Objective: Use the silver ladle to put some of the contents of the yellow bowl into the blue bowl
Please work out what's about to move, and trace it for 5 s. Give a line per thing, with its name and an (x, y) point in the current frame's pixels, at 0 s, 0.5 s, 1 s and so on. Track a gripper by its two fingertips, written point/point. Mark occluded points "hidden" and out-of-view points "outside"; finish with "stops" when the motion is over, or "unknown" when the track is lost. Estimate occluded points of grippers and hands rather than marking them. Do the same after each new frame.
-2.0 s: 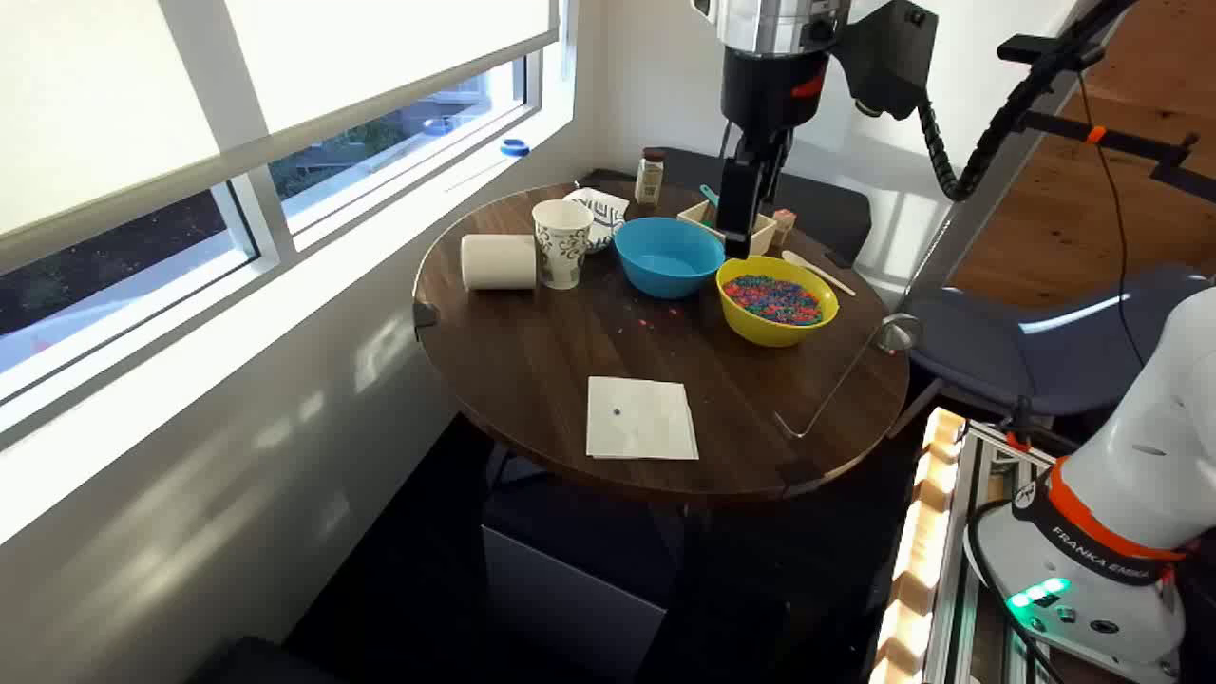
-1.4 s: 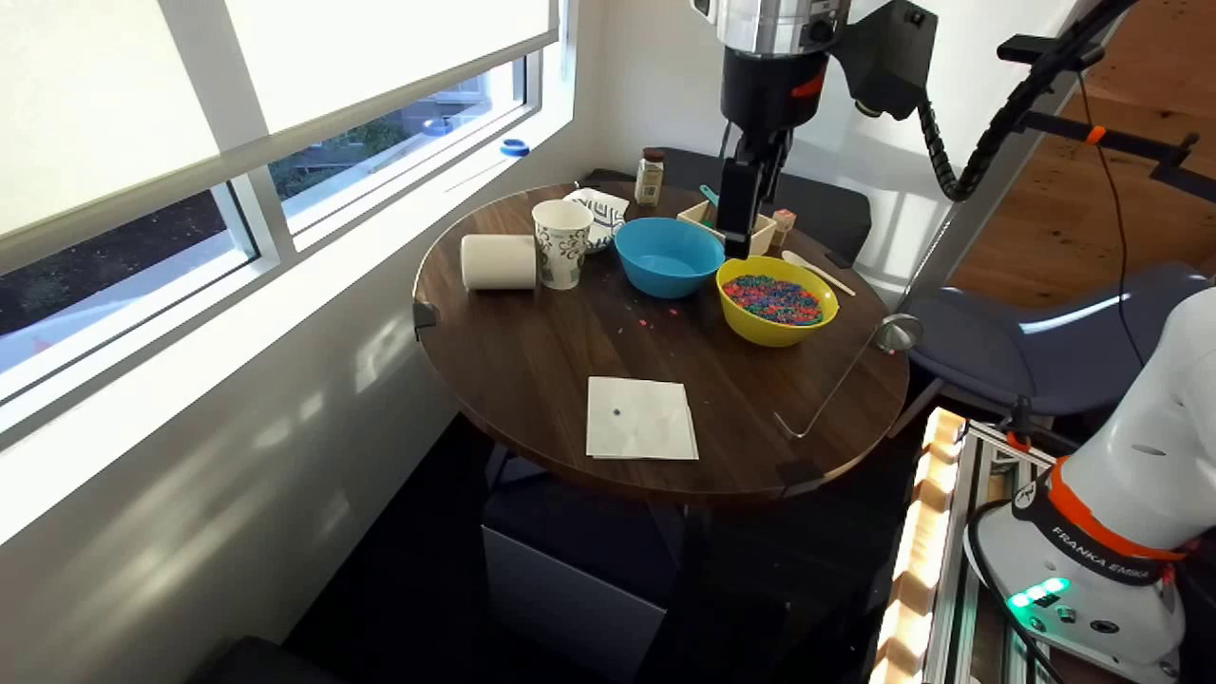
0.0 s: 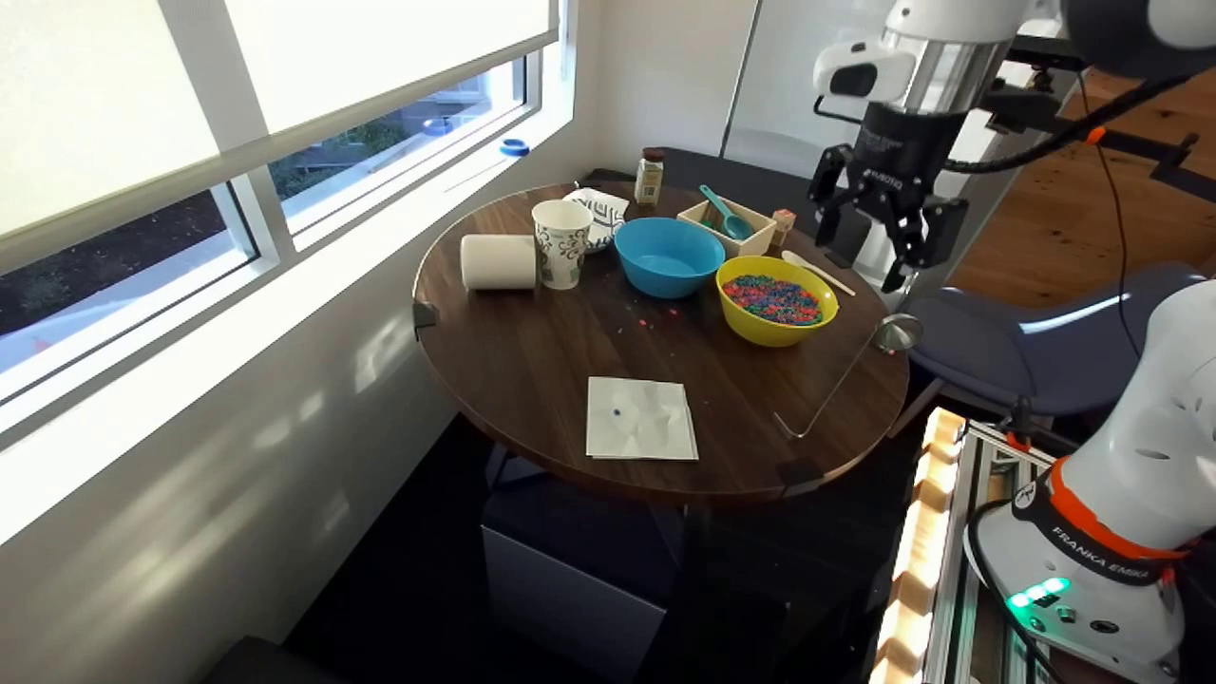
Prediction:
gripper: (824, 244)/(887, 286) (815, 320)/(886, 353) (811, 319)/(882, 353) (797, 347)/(865, 382) (787, 355)/(853, 390) (785, 372)/(852, 405) (777, 385)/(842, 418) (770, 386)/(833, 419) (775, 394)/(827, 421) (780, 397)/(815, 415) (785, 400)/(808, 413)

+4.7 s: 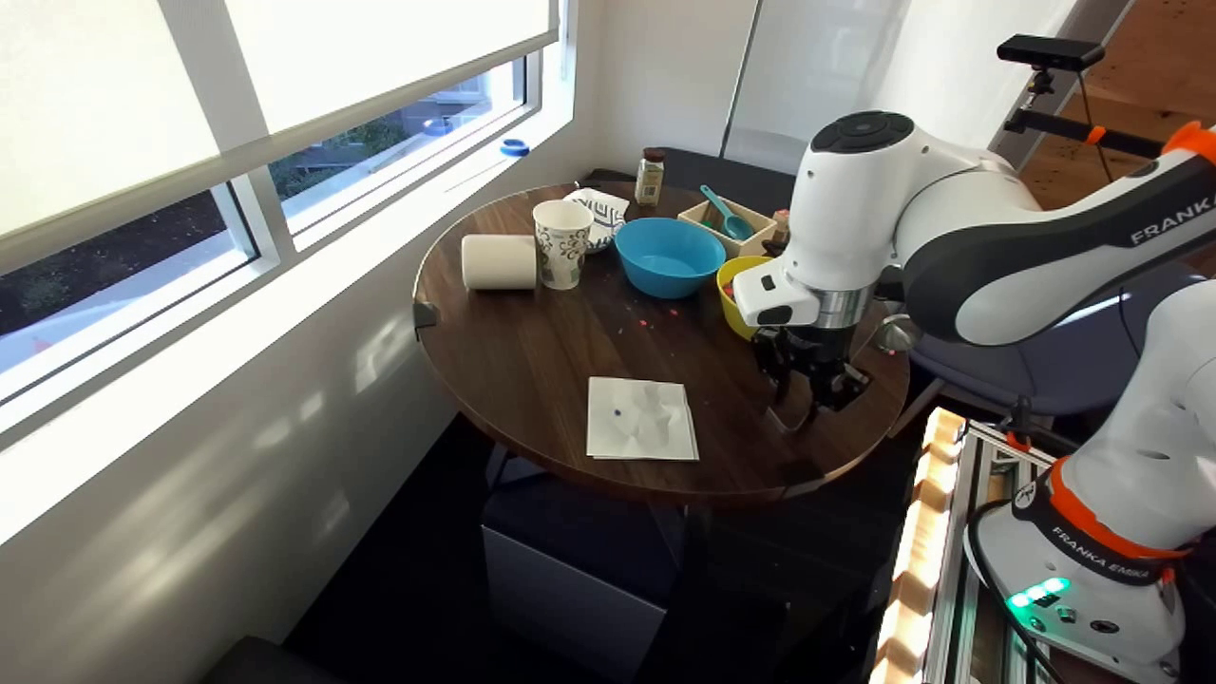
silver ladle: (847, 371) (845, 368) (843, 367) (842, 367) (843, 366) (849, 355) (855, 332) (852, 304) (832, 279) (810, 282) (788, 284)
gripper: (782, 398)/(812, 414) (787, 402)/(806, 412) (792, 406)/(801, 410) (796, 407)/(798, 408) (796, 406)/(798, 408) (802, 396)/(804, 398) (815, 380)/(818, 382) (814, 345)/(816, 346) (788, 325)/(791, 326) (764, 331)/(767, 332) (760, 330)/(763, 331)

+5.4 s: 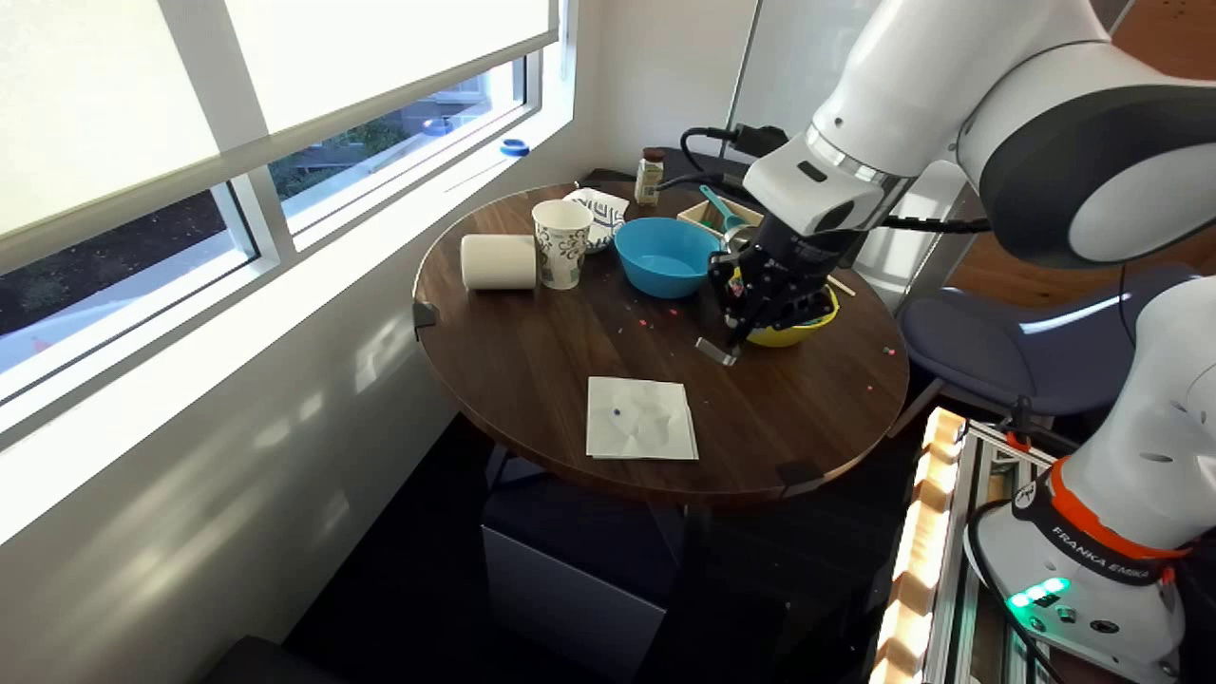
silver ladle: (752, 293) (735, 313) (739, 324) (753, 330) (765, 331) (774, 323) (782, 316) (794, 296) (793, 271) (772, 253) (777, 223)
scoop of colorful beads: (769, 298) (769, 298) (769, 298) (769, 298) (769, 298) (769, 298) (769, 298) (775, 294) (776, 286) (759, 279) (767, 273)
gripper: (729, 339)/(732, 340) (733, 364)/(736, 364) (740, 376)/(743, 376) (758, 386)/(761, 386) (776, 393)/(779, 393) (791, 388)/(794, 388) (800, 361)/(803, 362) (816, 328)/(819, 329) (810, 287)/(813, 288) (785, 260)/(788, 261) (784, 212)/(787, 213)

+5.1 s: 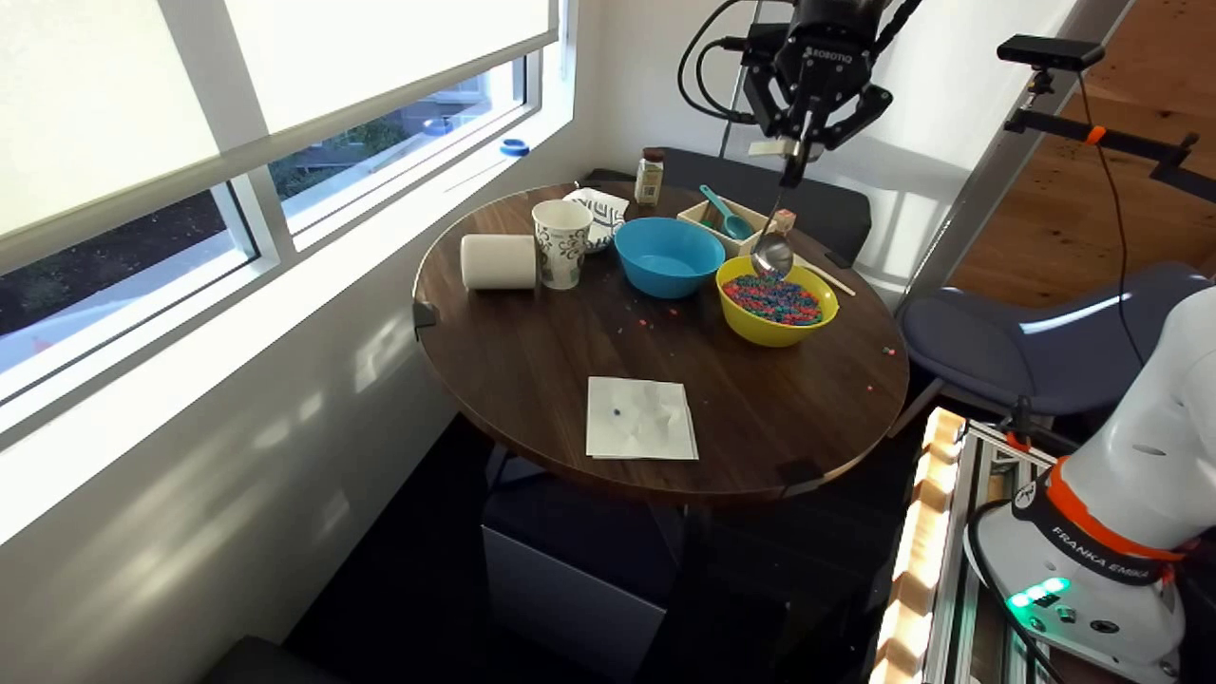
silver ladle: (779, 215) (760, 194) (742, 173) (712, 159) (676, 157) (652, 158) (640, 171) (632, 181) (630, 181) (631, 183) (632, 191)
scoop of colorful beads: (769, 272) (758, 255) (747, 239) (724, 225) (693, 214) (675, 203) (672, 208) (665, 247) (662, 263) stops
gripper: (789, 186)/(792, 187) (758, 115)/(762, 116) (751, 116)/(754, 116) (707, 118)/(710, 119) (661, 119)/(664, 120) (632, 135)/(634, 136) (605, 158)/(608, 159) (596, 177)/(598, 179) (590, 188)/(592, 190) (582, 192)/(584, 194) (584, 214)/(586, 216)

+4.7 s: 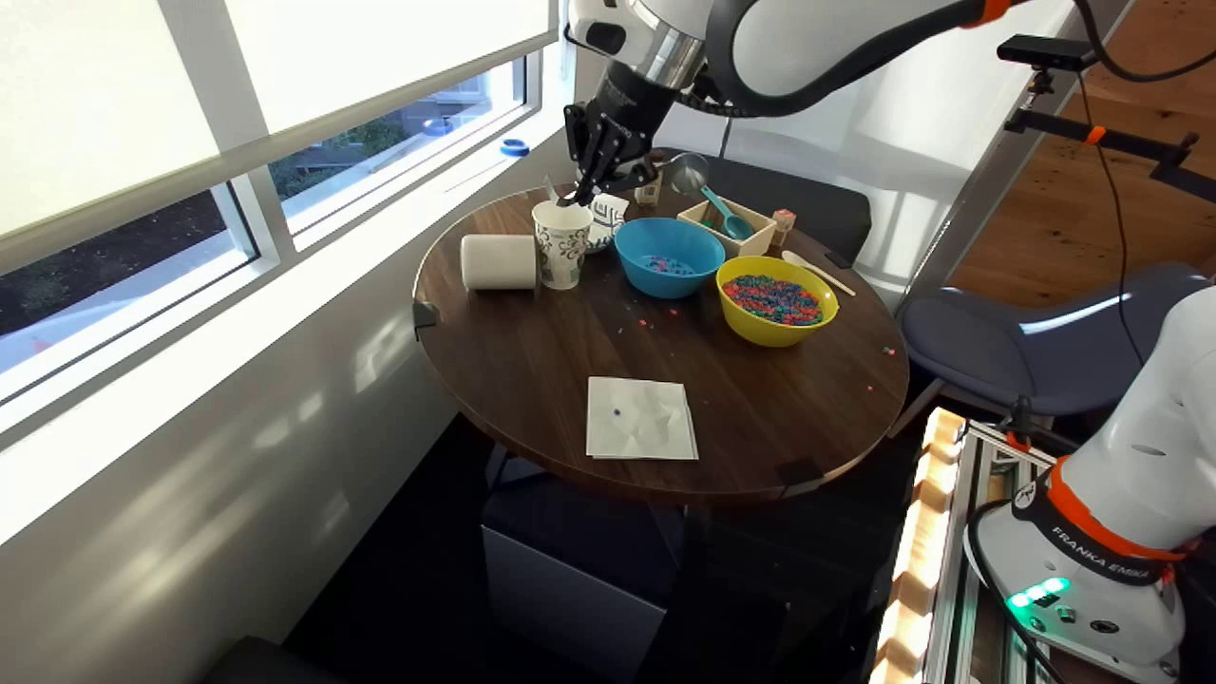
silver ladle: (631, 184) (633, 195) (659, 199) (690, 202) (751, 186) (740, 211) (730, 235) (717, 283) (703, 353) stops
gripper: (582, 199)/(584, 201) (585, 221)/(586, 222) (588, 228)/(590, 230) (638, 198)/(641, 200) (706, 145)/(709, 146) (707, 158)/(709, 159) (693, 204)/(695, 204) (681, 223)/(700, 227) (666, 206)/(722, 219) (676, 161)/(746, 178) (754, 135)/(832, 154)

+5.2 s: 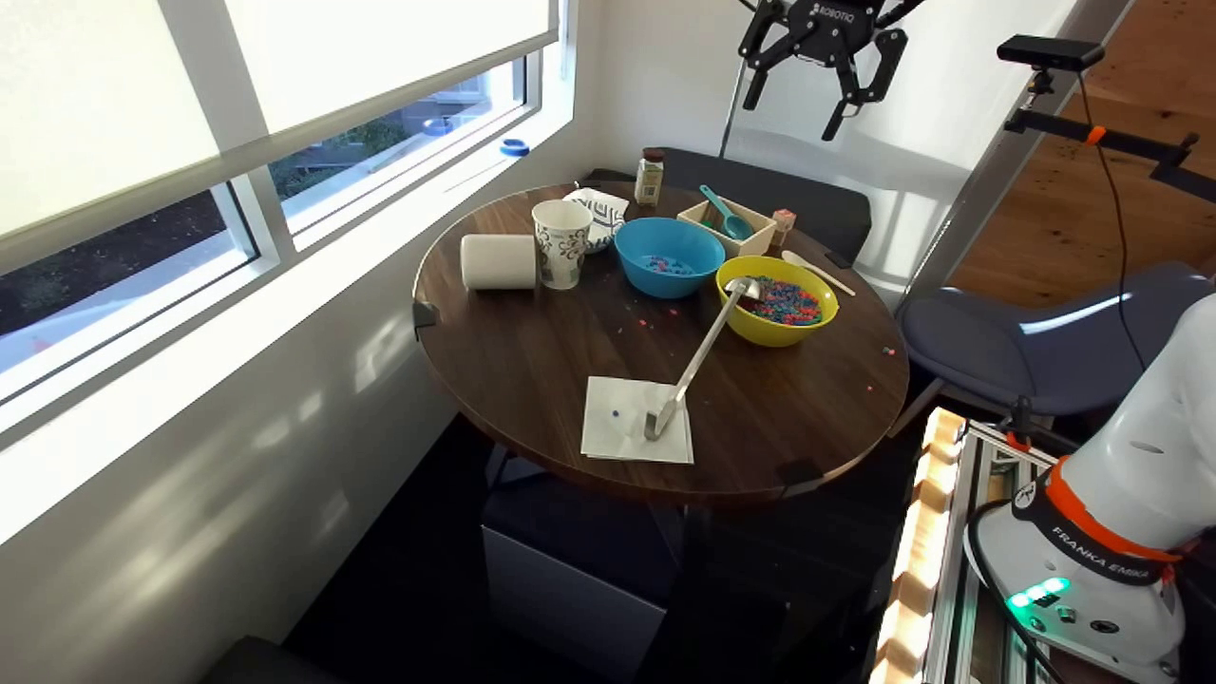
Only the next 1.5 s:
gripper: (752, 111)/(824, 139) (783, 100)/(837, 136) (871, 126)/(907, 156) (895, 135)/(926, 161)

